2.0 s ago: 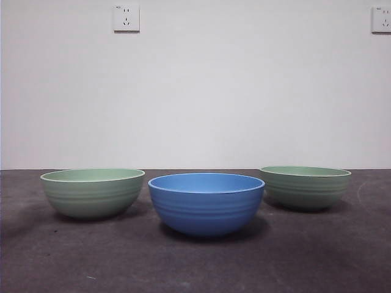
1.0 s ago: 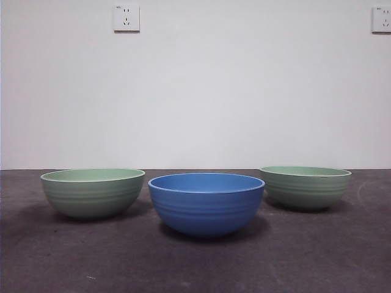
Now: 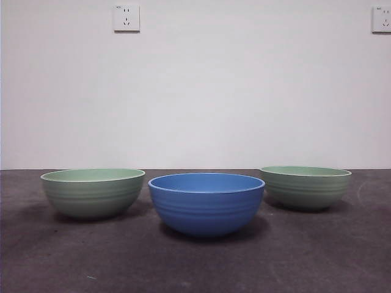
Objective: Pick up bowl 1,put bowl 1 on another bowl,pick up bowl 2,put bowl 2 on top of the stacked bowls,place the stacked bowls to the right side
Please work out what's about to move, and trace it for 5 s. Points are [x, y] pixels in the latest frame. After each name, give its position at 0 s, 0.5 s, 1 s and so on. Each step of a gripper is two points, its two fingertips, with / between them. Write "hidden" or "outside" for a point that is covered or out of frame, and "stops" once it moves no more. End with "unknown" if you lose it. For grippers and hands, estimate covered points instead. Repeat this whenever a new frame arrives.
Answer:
green bowl: [305, 188] [305, 188] [305, 188] [302, 184] [279, 151] [234, 138] [211, 186] [207, 189] stops
green bowl: [93, 193] [93, 193] [93, 193] [93, 193] [93, 193] [93, 193] [93, 193] [93, 193] [93, 193] [94, 193] [99, 171]
left gripper: outside outside outside outside outside outside outside [27, 61]/[2, 73] [76, 148]/[30, 159] [65, 178]/[52, 182] [66, 166]/[58, 170]
right gripper: outside [348, 50]/[390, 66] [323, 150]/[370, 163] [333, 177]/[347, 181] [316, 147]/[322, 149] [275, 132]/[282, 134] [252, 172]/[261, 174] [241, 114]/[268, 121] [305, 0]/[334, 2] outside outside

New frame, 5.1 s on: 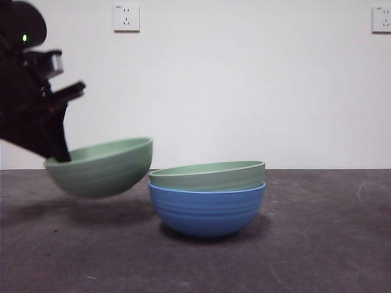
green bowl: [207, 189] [207, 189] [207, 189] [207, 189] [207, 189] [207, 189] [206, 189] [224, 174] [284, 151] [316, 175] [316, 179]
green bowl: [100, 167] [166, 128] [206, 162] [205, 177] [205, 177] [205, 177] [204, 175] [224, 158] [284, 137] [316, 160] [316, 167]
blue bowl: [206, 205] [206, 205] [206, 205] [206, 205] [206, 205] [206, 205] [205, 205] [223, 189] [284, 163] [316, 185] [316, 189]
left gripper: [66, 164]/[59, 167] [127, 122]/[120, 125] [168, 154]/[159, 157] [178, 150]/[153, 160] [175, 60]/[149, 75] outside outside outside outside outside outside
right gripper: outside outside outside outside [283, 52]/[343, 81] [222, 171]/[279, 193] [242, 185]/[260, 196] [262, 169]/[276, 176] [316, 149]/[329, 156] [349, 174]/[360, 180] [341, 171]/[361, 180]

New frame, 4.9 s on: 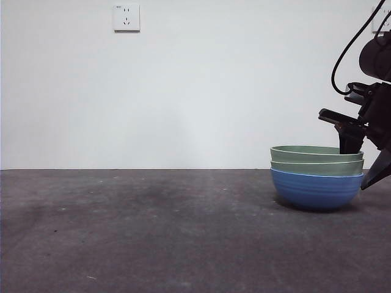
right gripper: [342, 181]/[362, 189] [337, 148]/[359, 157] [362, 79]/[387, 91] outside outside outside outside outside outside outside outside

